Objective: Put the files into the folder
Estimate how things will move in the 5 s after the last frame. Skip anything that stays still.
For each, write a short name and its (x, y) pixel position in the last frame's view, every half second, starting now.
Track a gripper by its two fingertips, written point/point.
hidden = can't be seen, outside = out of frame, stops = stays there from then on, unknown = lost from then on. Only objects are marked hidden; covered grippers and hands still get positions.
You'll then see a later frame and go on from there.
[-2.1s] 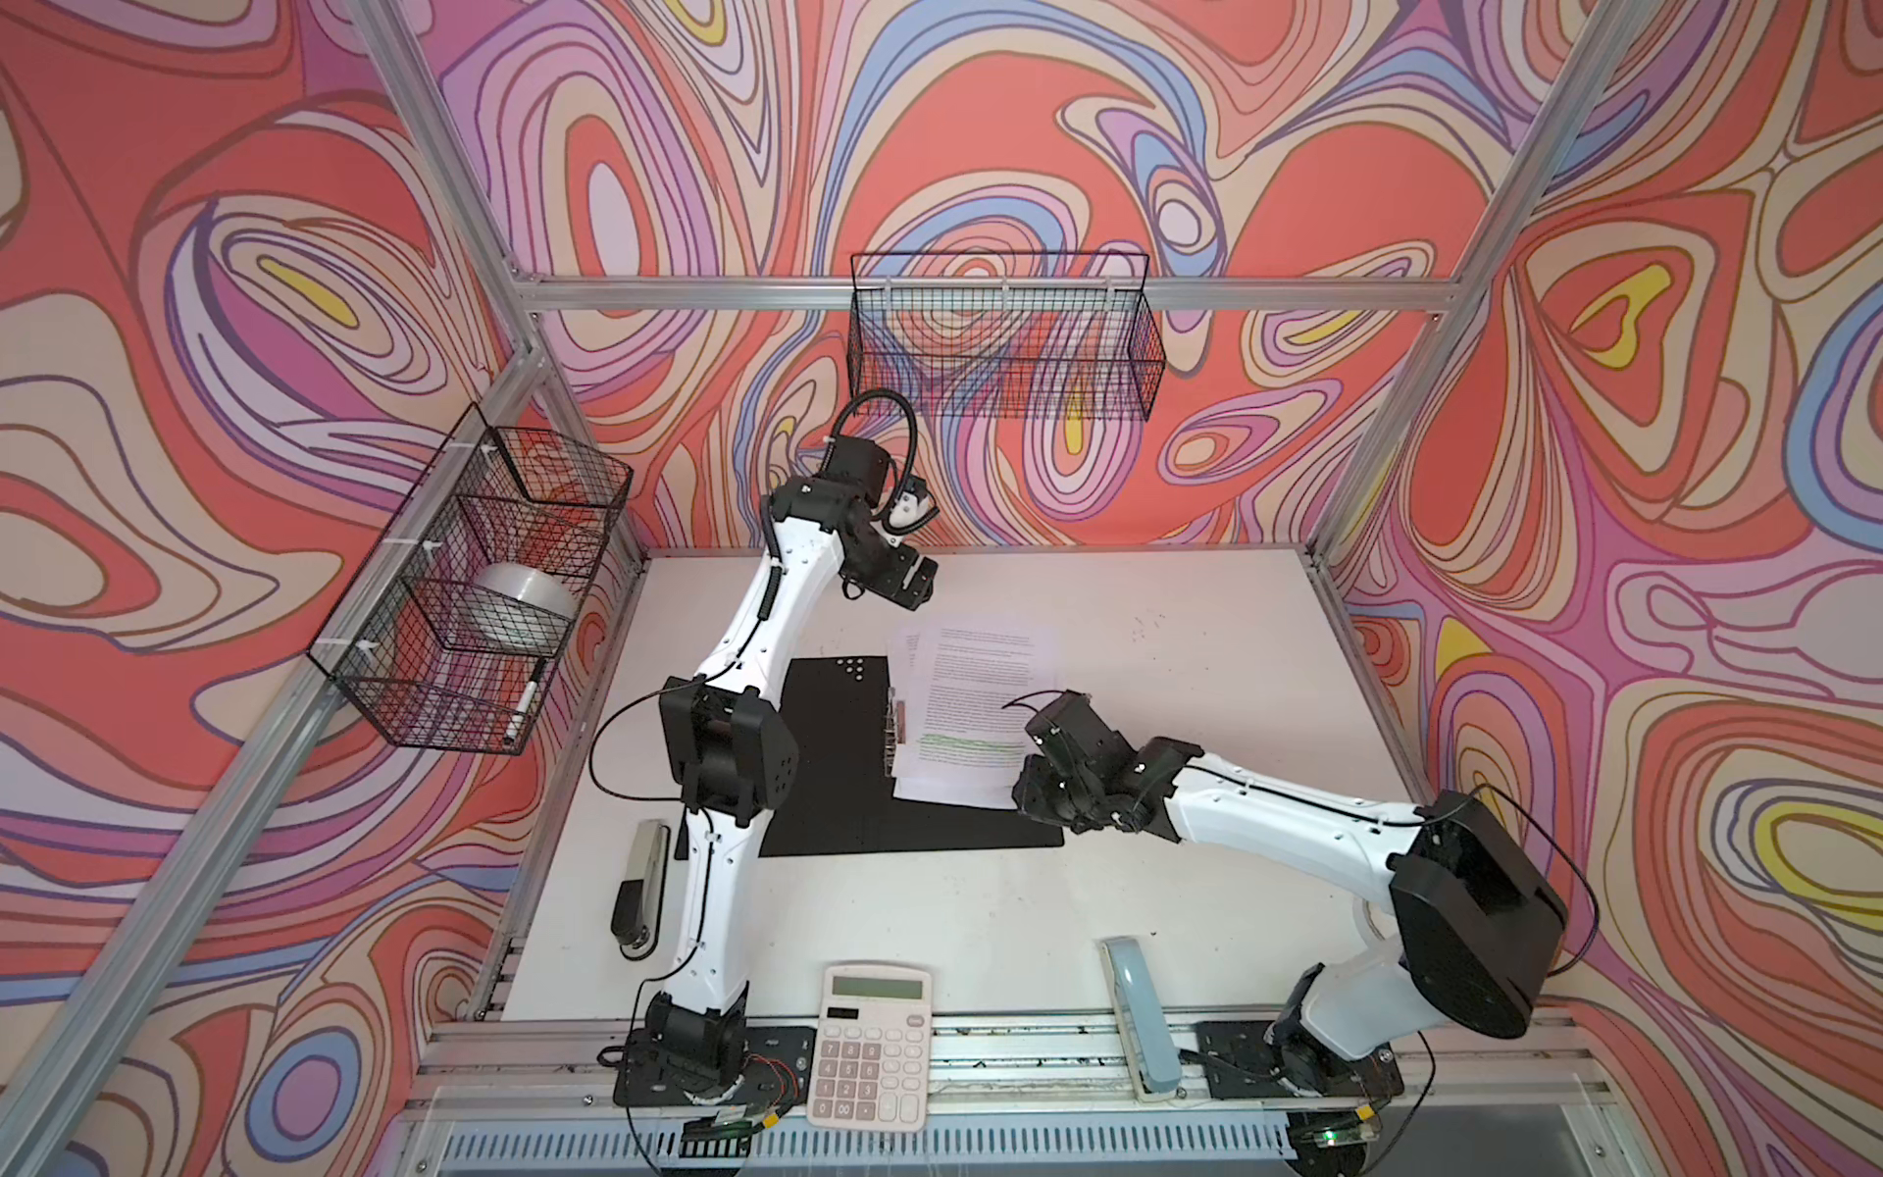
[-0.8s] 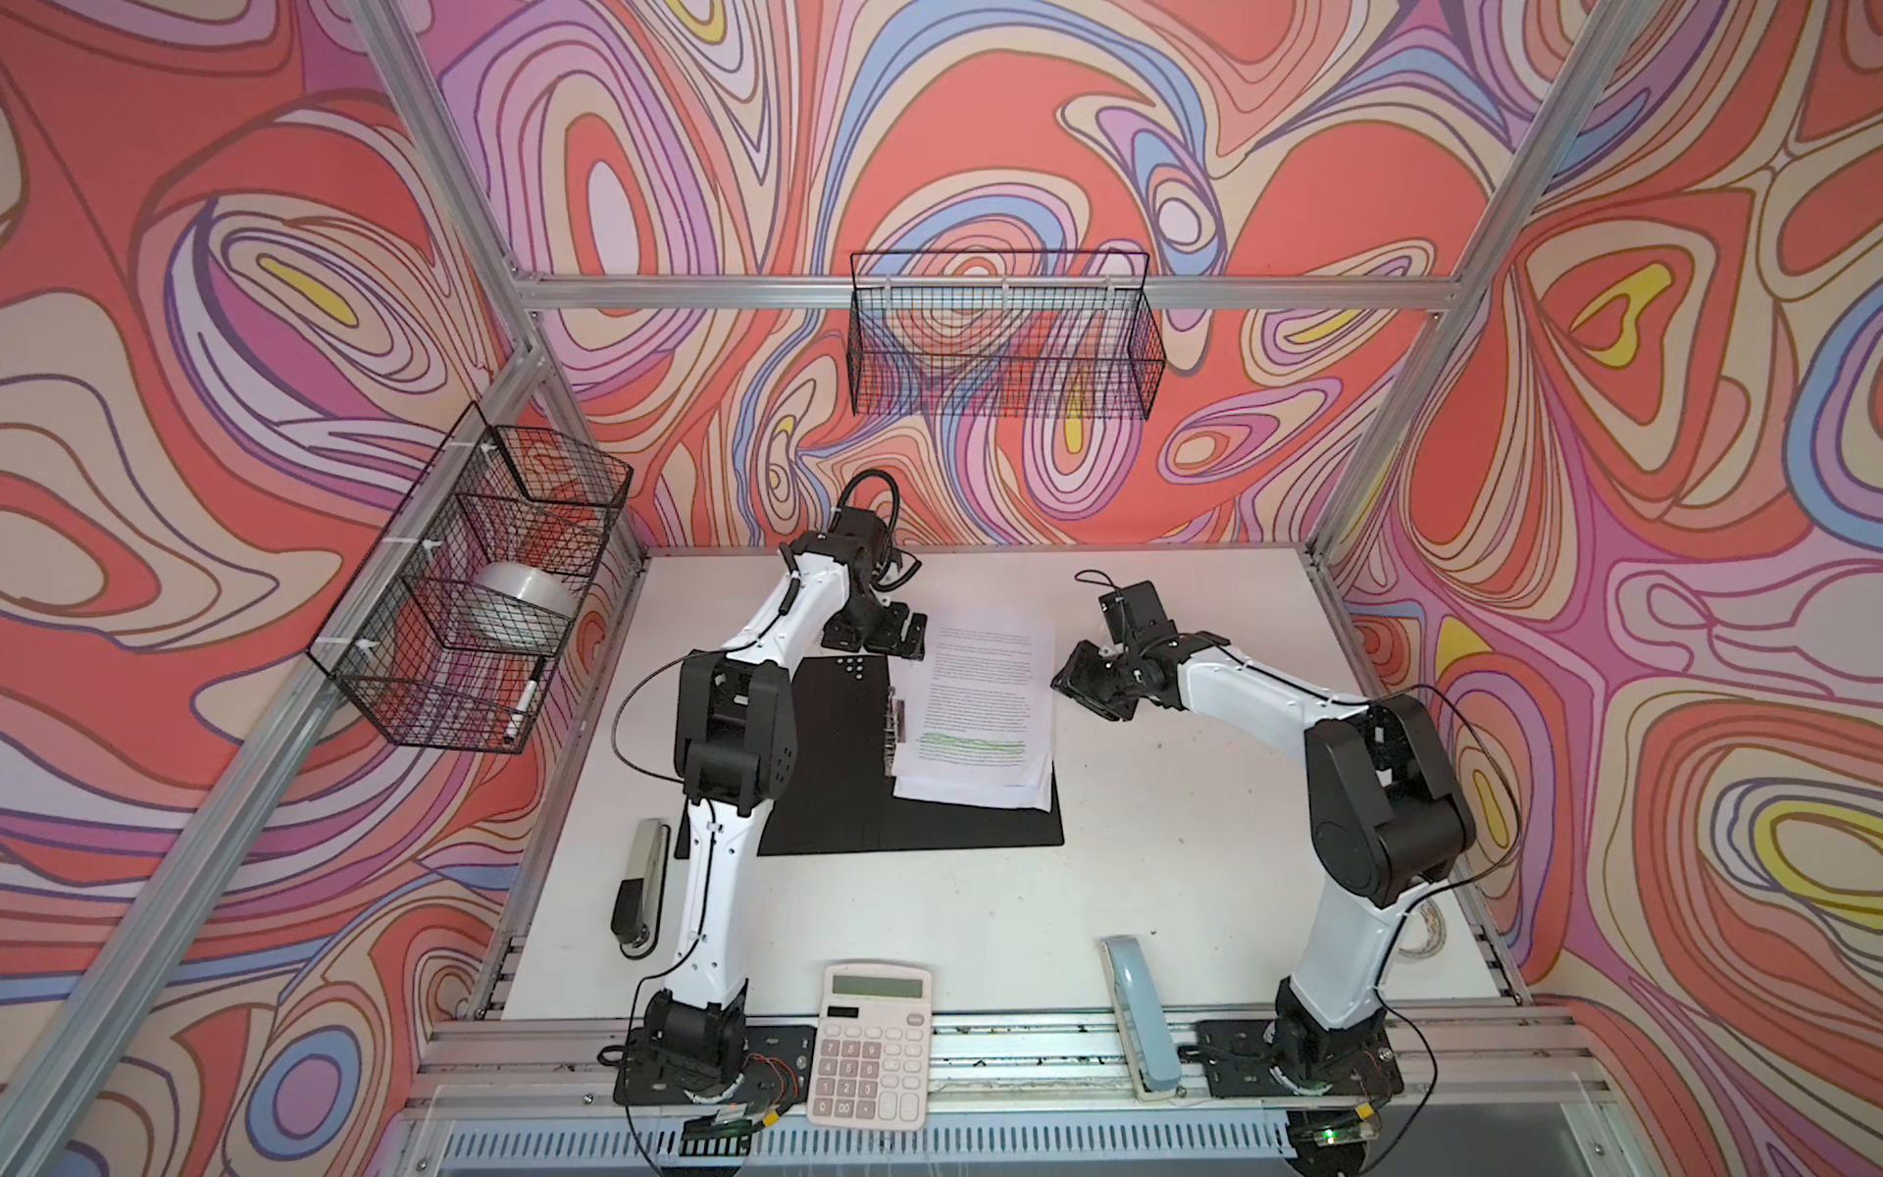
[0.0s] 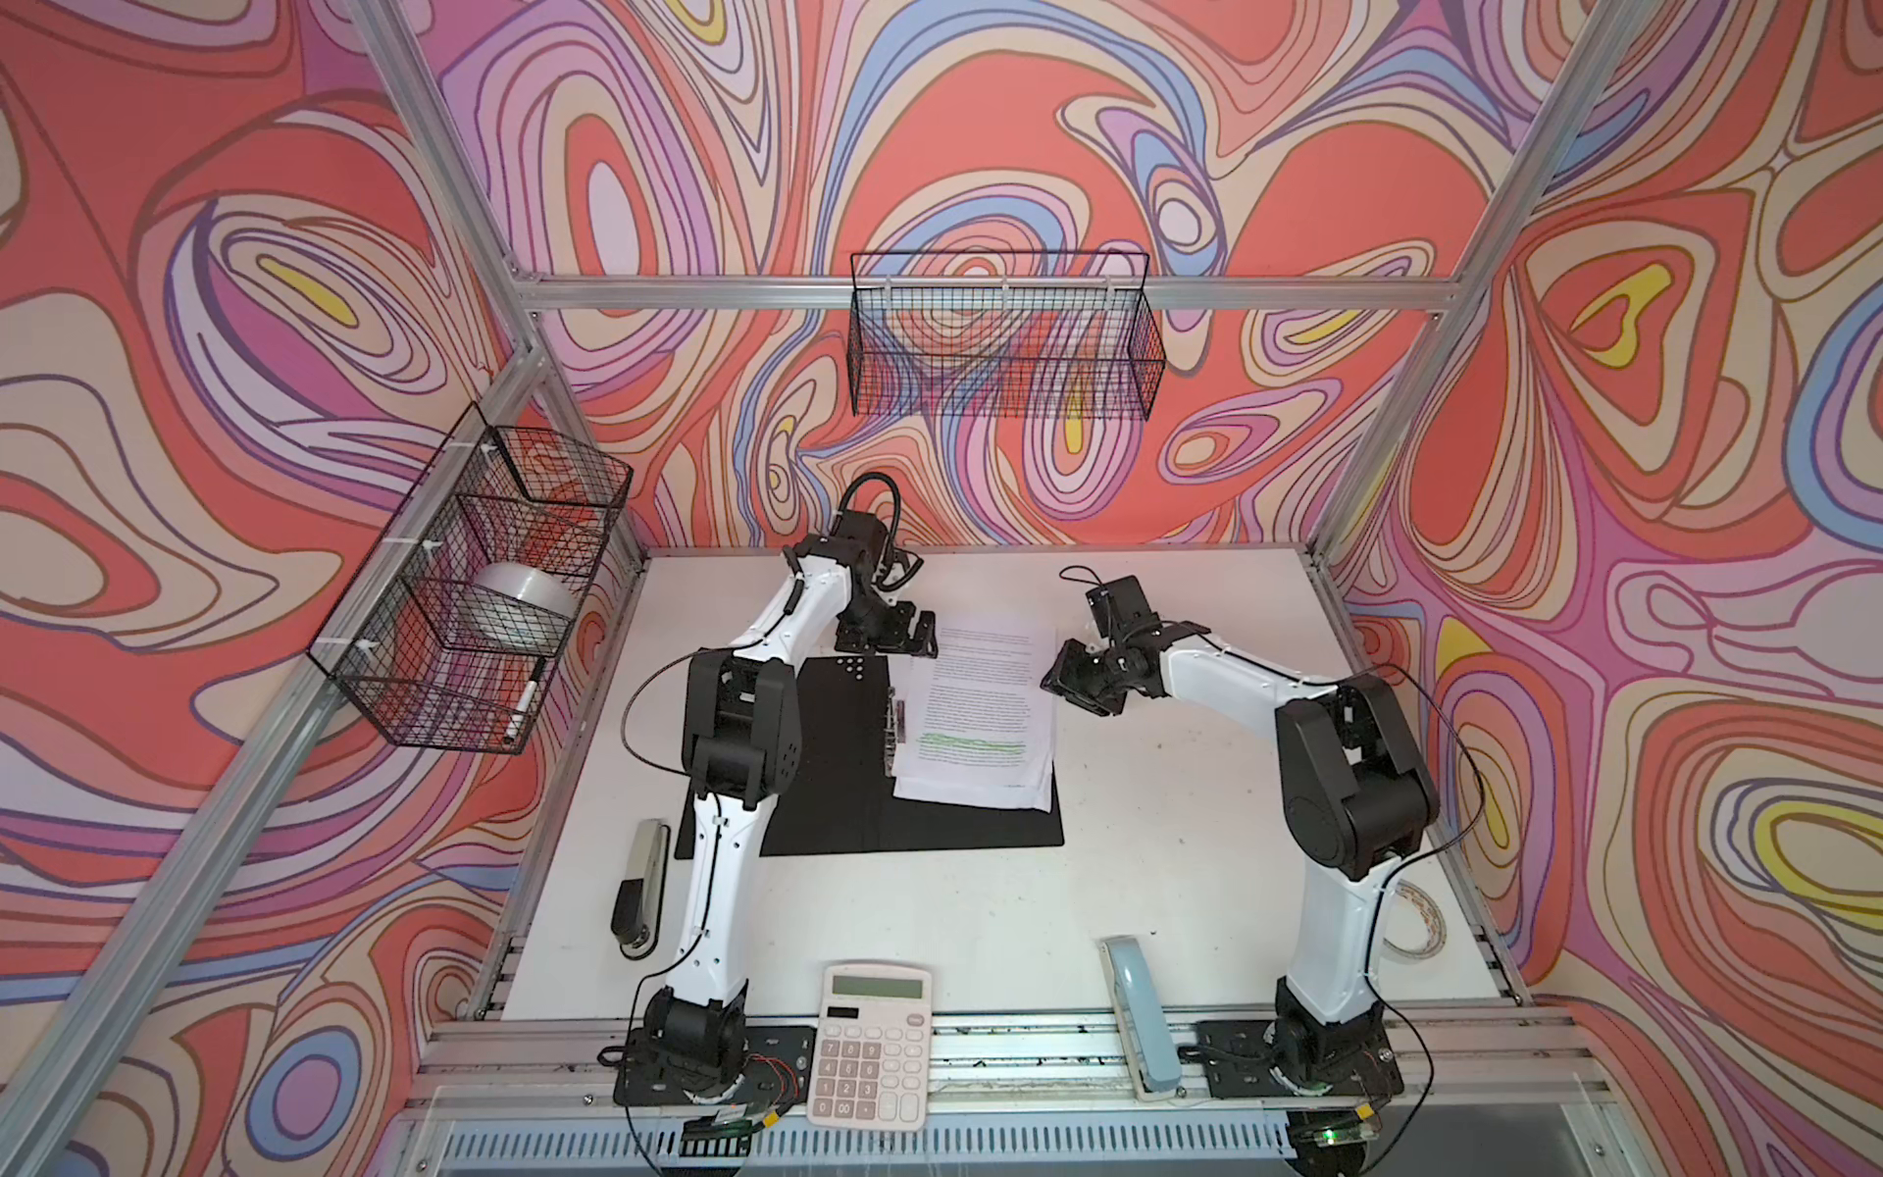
stack of printed white papers: (977, 715) (977, 715) (977, 715) (977, 715) (979, 712) (980, 712) (981, 713) (1006, 730) (1012, 739) (1012, 739) (1017, 754)
robot's left gripper: (877, 651)/(934, 653) (879, 658)/(936, 662) (890, 660)/(945, 663) (911, 670)/(962, 672) (871, 678)/(929, 680) (872, 732)/(929, 731) (888, 732)/(941, 730) (910, 751)/(960, 745) (900, 764)/(952, 755) (862, 726)/(912, 709) (861, 727)/(911, 709)
robot's right gripper: (1043, 683)/(1066, 696) (1044, 680)/(1067, 692) (1058, 669)/(1078, 683) (1034, 653)/(1051, 667) (1037, 659)/(1052, 668) (1036, 684)/(1055, 690) (1024, 611)/(1048, 616) (995, 622)/(1018, 626) (983, 614)/(1005, 619) (976, 628)/(997, 633) (977, 646)/(998, 651)

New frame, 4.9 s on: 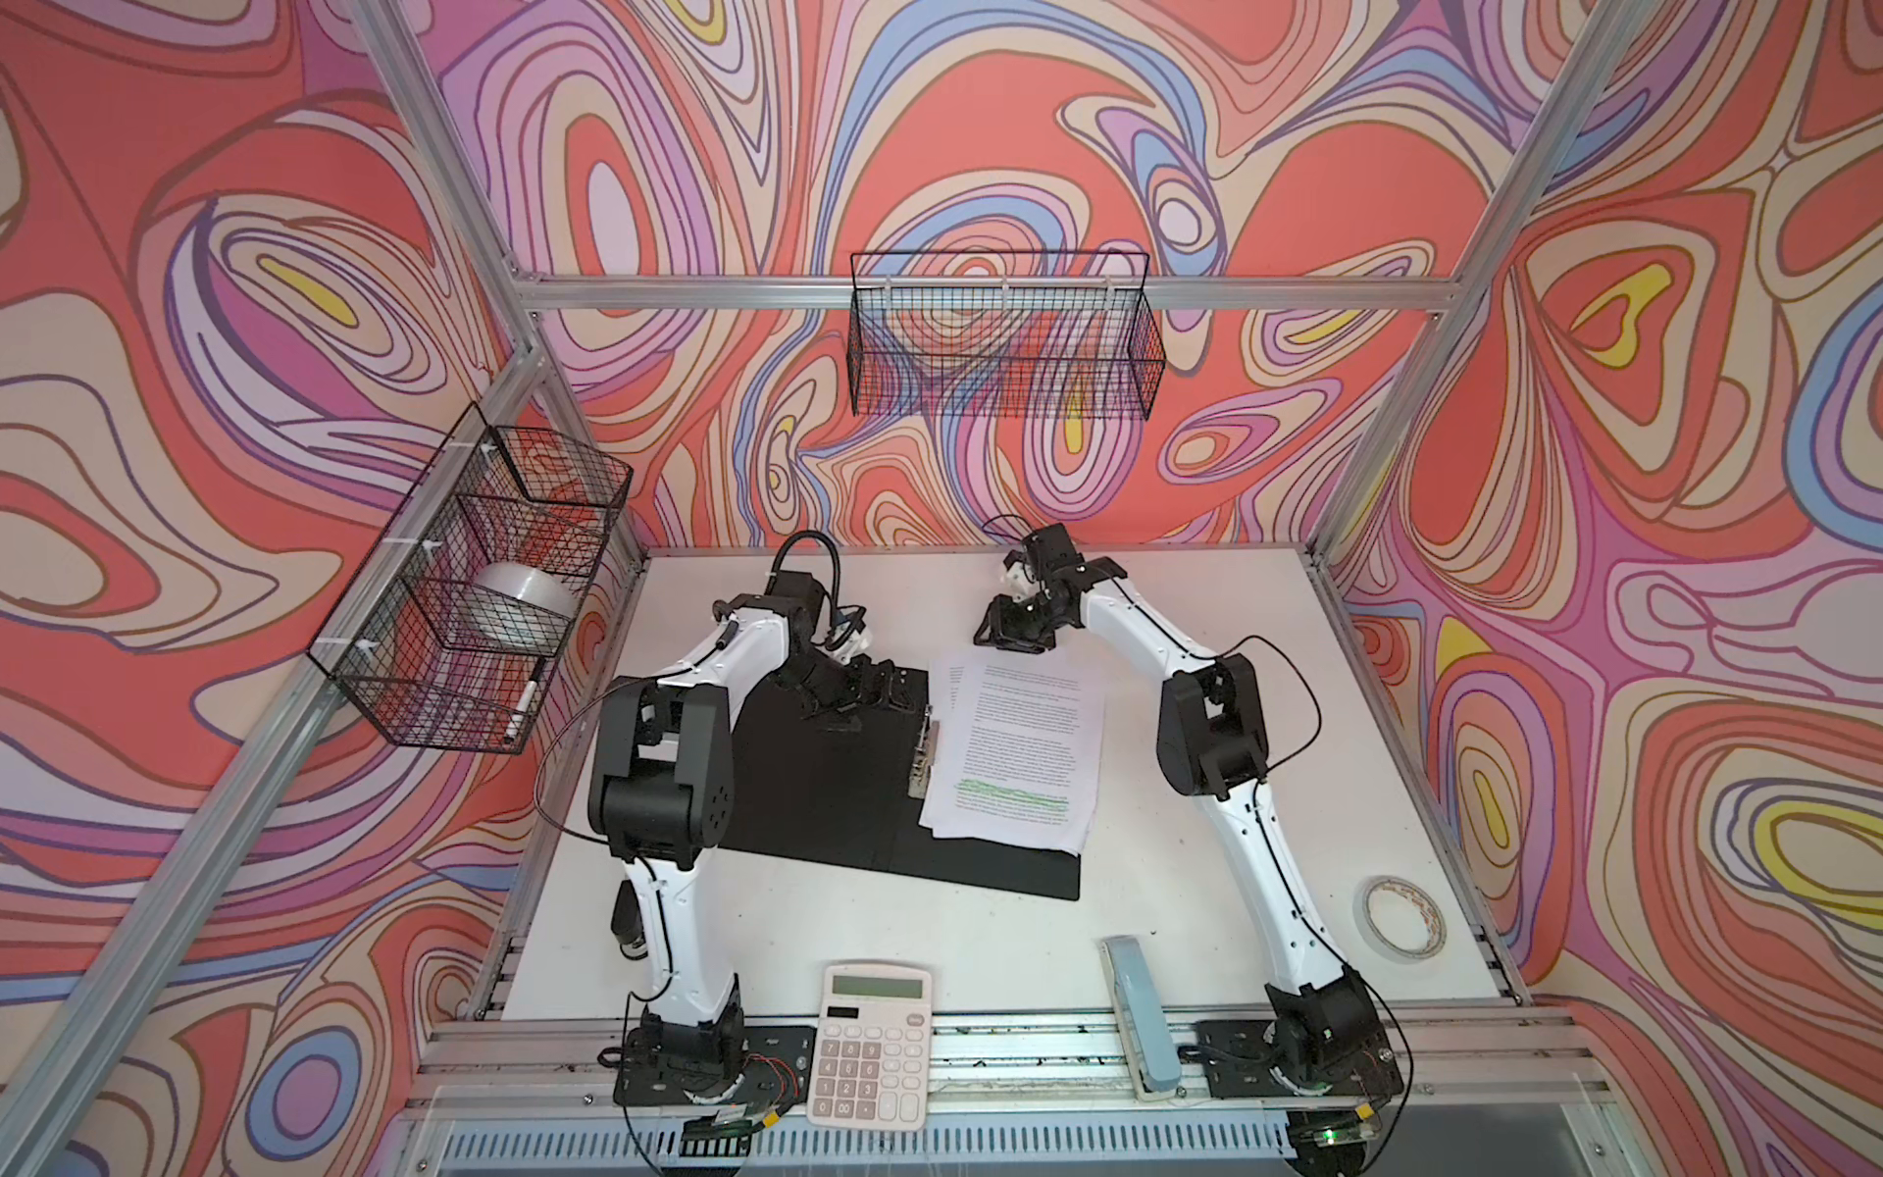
robot's left gripper: (861, 726)/(911, 709) (861, 727)/(911, 709) (858, 722)/(909, 705) (872, 717)/(922, 703) (893, 737)/(944, 726) stops
robot's right gripper: (975, 642)/(997, 646) (978, 657)/(999, 662) (995, 637)/(1019, 643) (1085, 717)/(1110, 730) (1092, 768)/(1115, 786) (1075, 756)/(1098, 772) (1086, 750)/(1112, 764) (1090, 782)/(1116, 797) (1053, 768)/(1079, 779) (1057, 783)/(1086, 792) (1050, 796)/(1076, 808)

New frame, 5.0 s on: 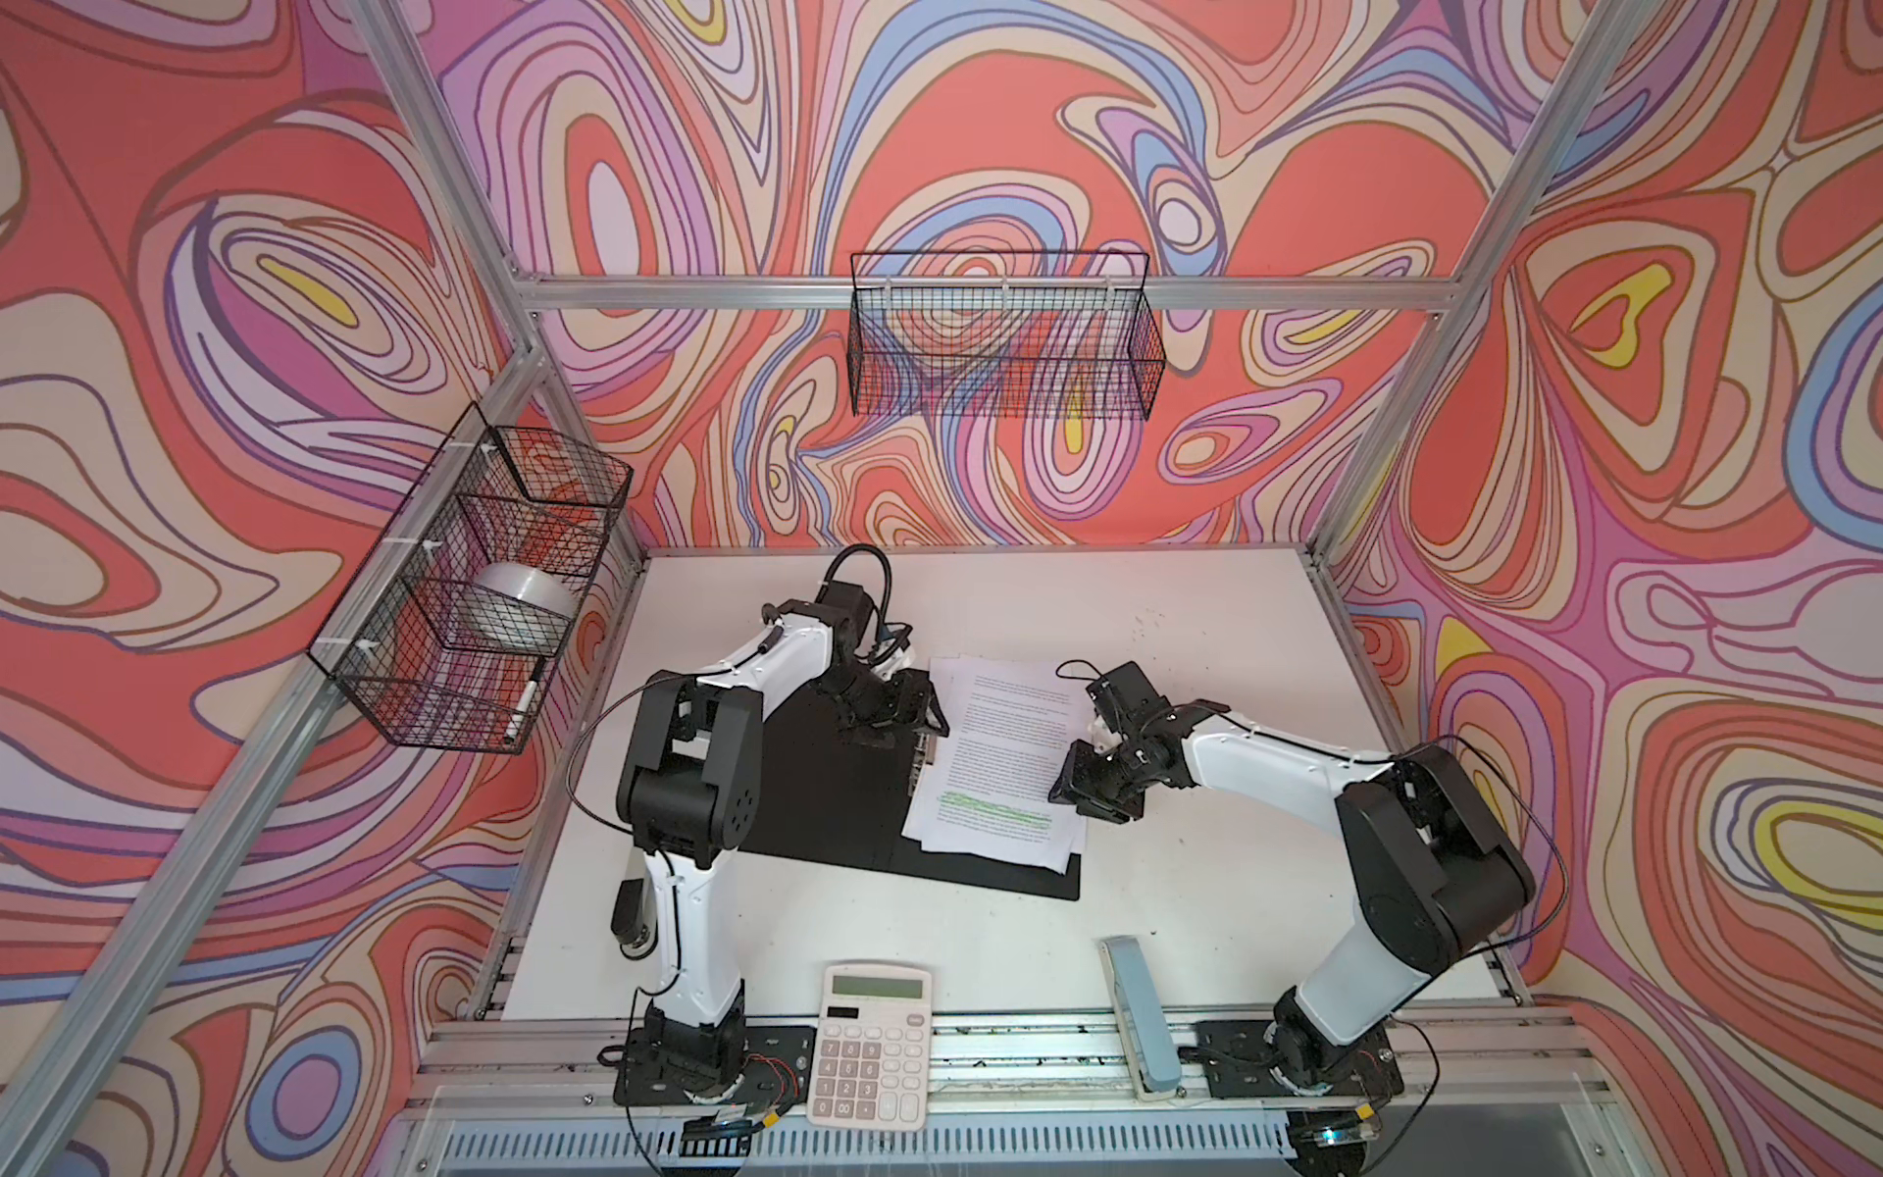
robot's left gripper: (894, 744)/(945, 733) (888, 742)/(939, 738) (875, 774)/(915, 796) (882, 784)/(896, 849) (908, 831)/(896, 907) (919, 796)/(915, 872) (896, 794)/(893, 872) (899, 783)/(900, 860) (904, 774)/(907, 850) (889, 779)/(895, 855) (898, 722)/(931, 790)
robot's right gripper: (1050, 797)/(1076, 809) (1045, 801)/(1066, 810) (1021, 689)/(1045, 691) (1010, 639)/(1034, 640) (1001, 628)/(1023, 632) (1008, 619)/(1030, 624) (998, 617)/(1018, 621) (990, 634)/(1008, 638) (988, 653)/(1007, 656) (1011, 639)/(1035, 643) (1079, 710)/(1106, 720)

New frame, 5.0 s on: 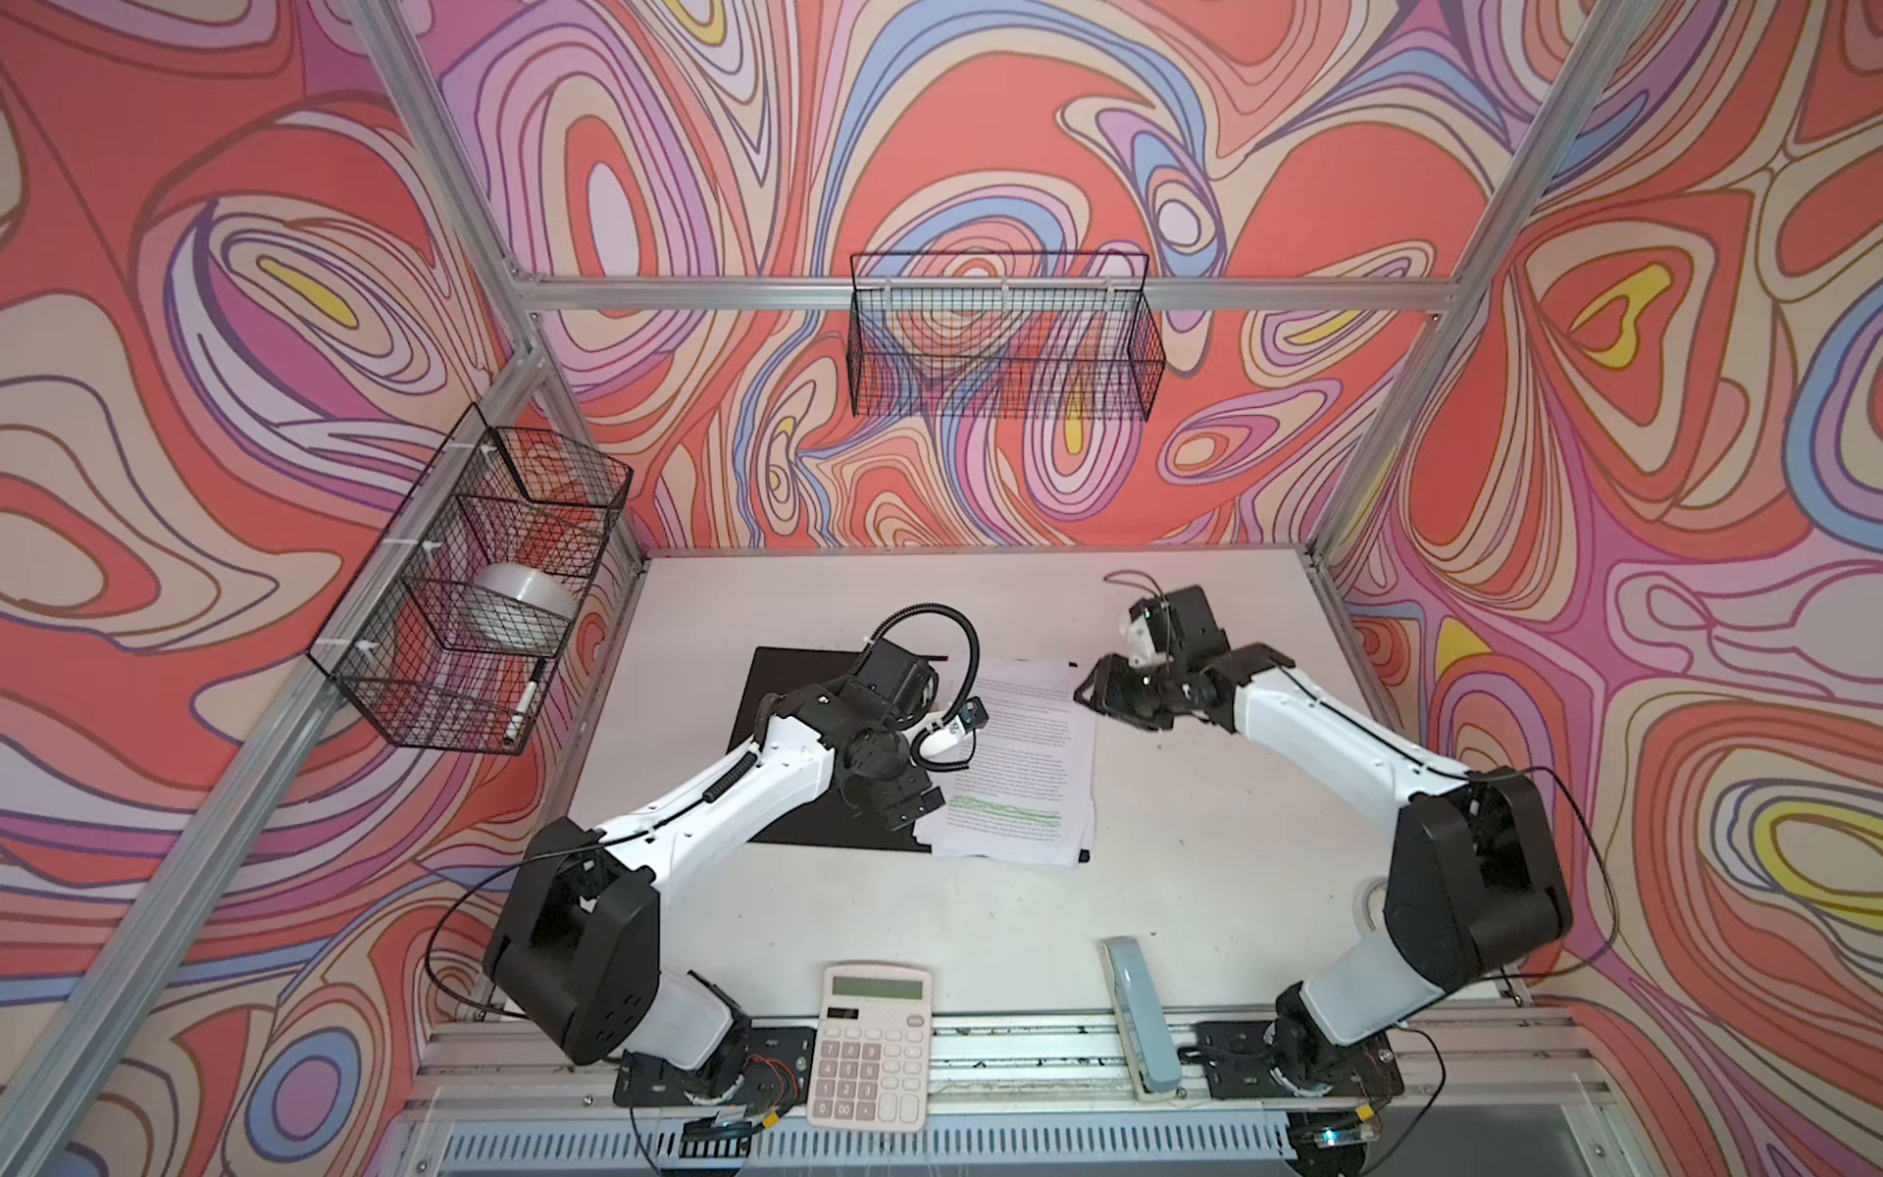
robot's left gripper: (897, 730)/(928, 800) (884, 672)/(943, 702) (884, 694)/(944, 716) (865, 692)/(923, 713) (862, 689)/(917, 709) (863, 690)/(918, 708) (867, 691)/(921, 707) (872, 692)/(926, 705) (874, 701)/(927, 711) stops
robot's right gripper: (1076, 696)/(1103, 706) (1079, 748)/(1104, 762) (1070, 741)/(1094, 753) (1076, 740)/(1101, 750) (1074, 743)/(1095, 752) (1078, 738)/(1083, 740) (1074, 718)/(1076, 719) (1069, 722)/(1085, 728) (1083, 772)/(1104, 782) (1079, 795)/(1099, 807) (1074, 794)/(1089, 804)

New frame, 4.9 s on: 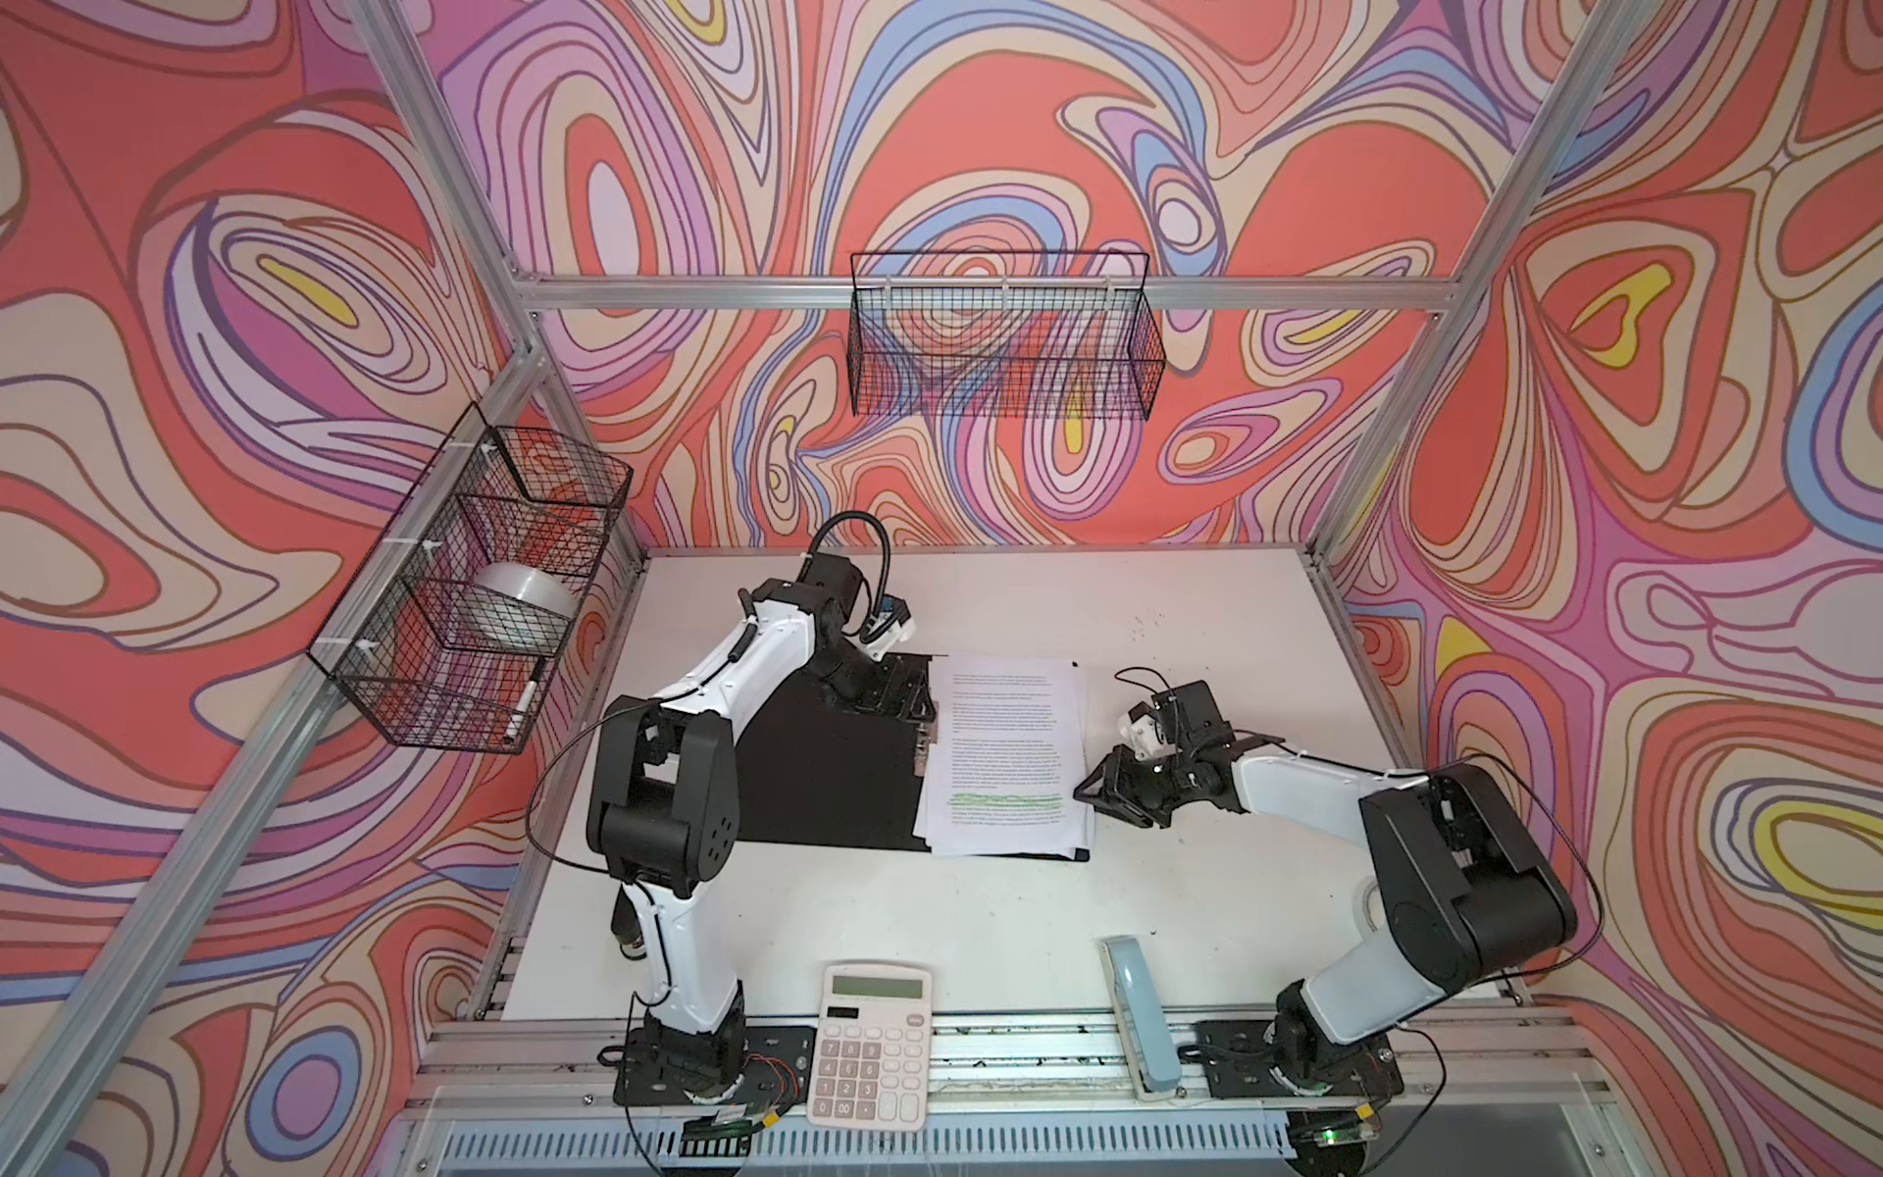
robot's right gripper: (1076, 794)/(1091, 805) (1072, 803)/(1079, 808) (1070, 810)/(1072, 812) (1079, 800)/(1093, 809) (1072, 816)/(1074, 817) (1063, 837)/(1065, 838) (1053, 828)/(1055, 829) (1049, 809)/(1061, 814) (1048, 693)/(1066, 700) (1065, 687)/(1084, 697) (1054, 667)/(1072, 679)

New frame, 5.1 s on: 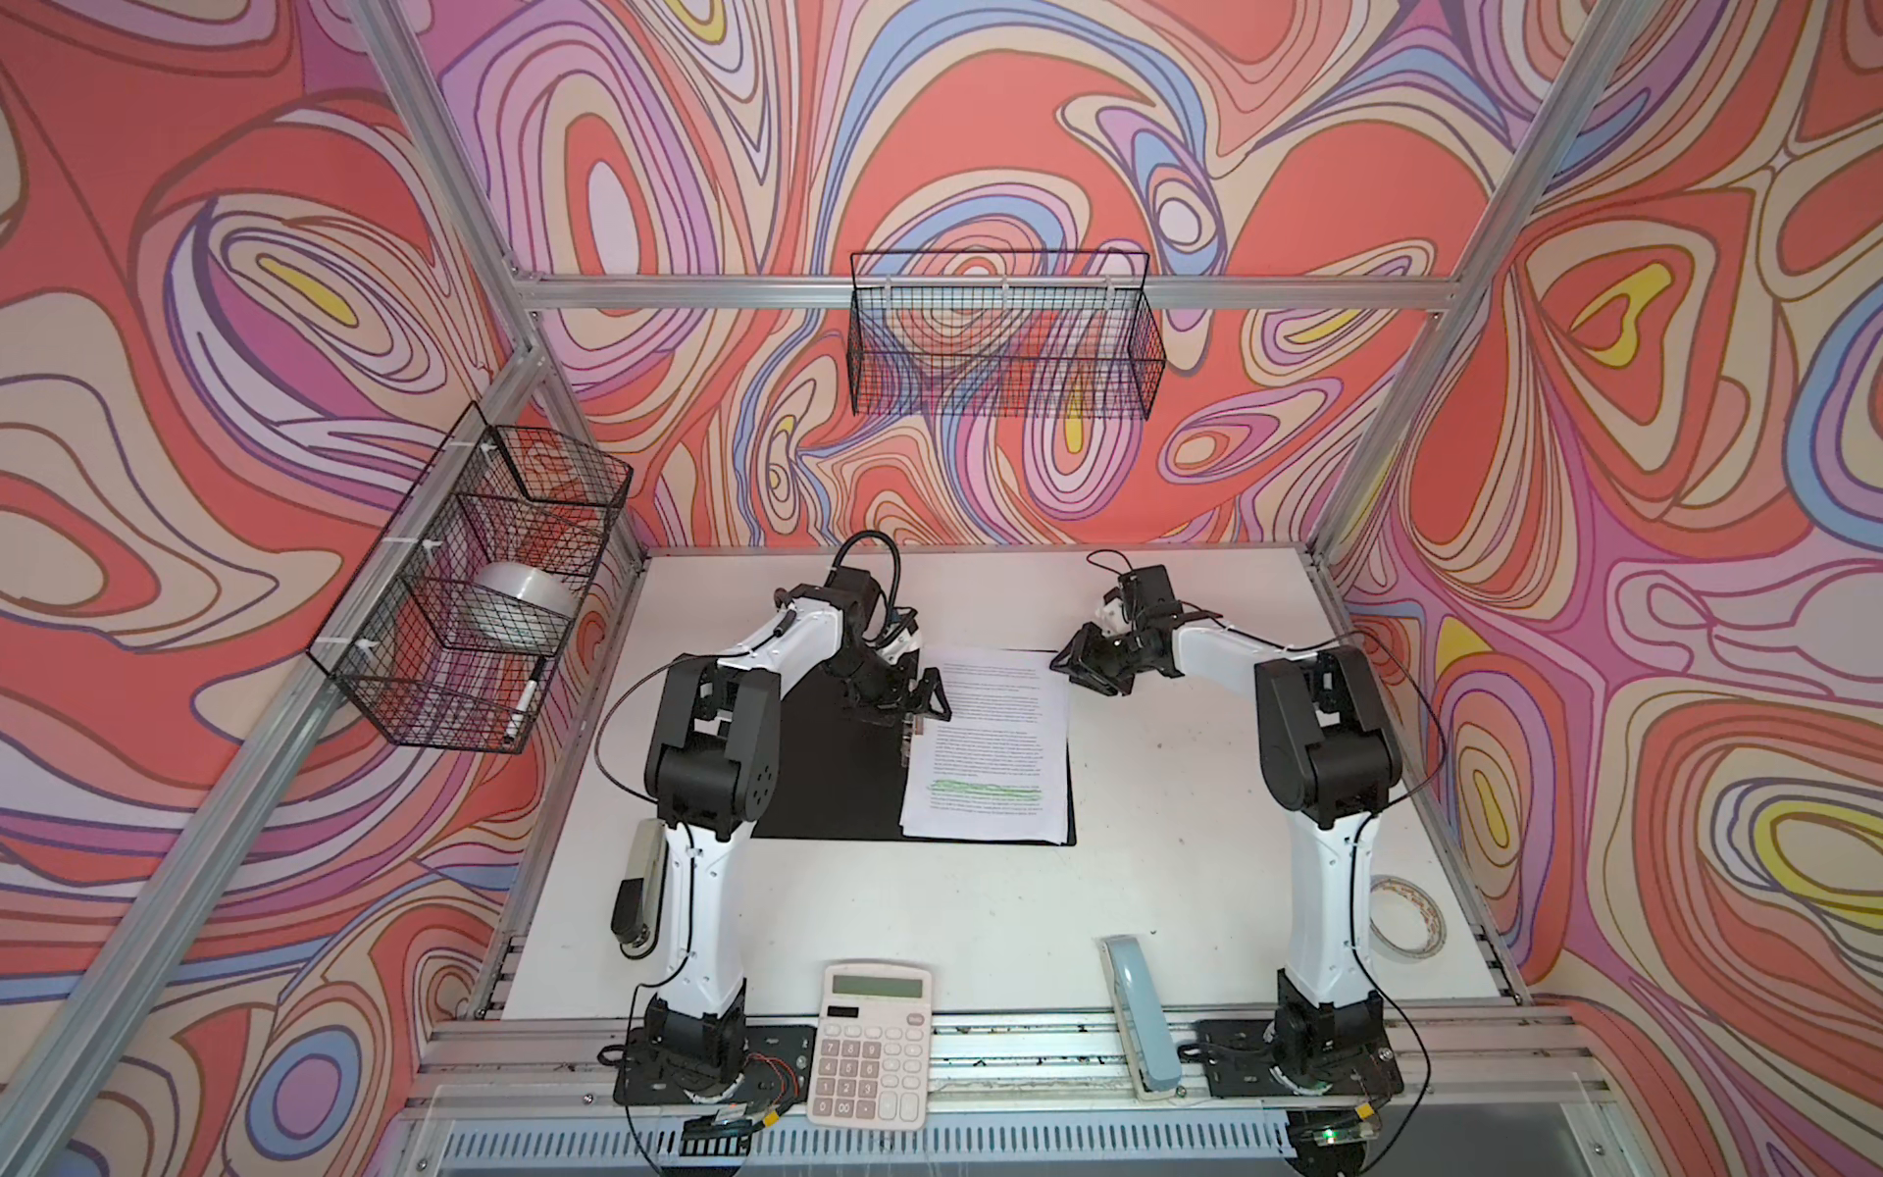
robot's left gripper: (894, 722)/(947, 717) (900, 718)/(951, 713) (901, 719)/(952, 714) (897, 713)/(949, 708) (873, 688)/(926, 680) (872, 688)/(925, 679) (873, 691)/(926, 682) (873, 693)/(926, 683) (875, 683)/(928, 673) (872, 674)/(925, 668) (894, 671)/(943, 663)
robot's right gripper: (1052, 665)/(1069, 678) (1049, 664)/(1066, 675) (1043, 663)/(1059, 674) (1043, 663)/(1061, 674) (1072, 671)/(1085, 677) (1039, 793)/(1043, 795) (1039, 801)/(1043, 802) (1040, 813)/(1044, 814) (1038, 811)/(1041, 812) (1016, 754)/(1023, 757) (1020, 703)/(1028, 706)

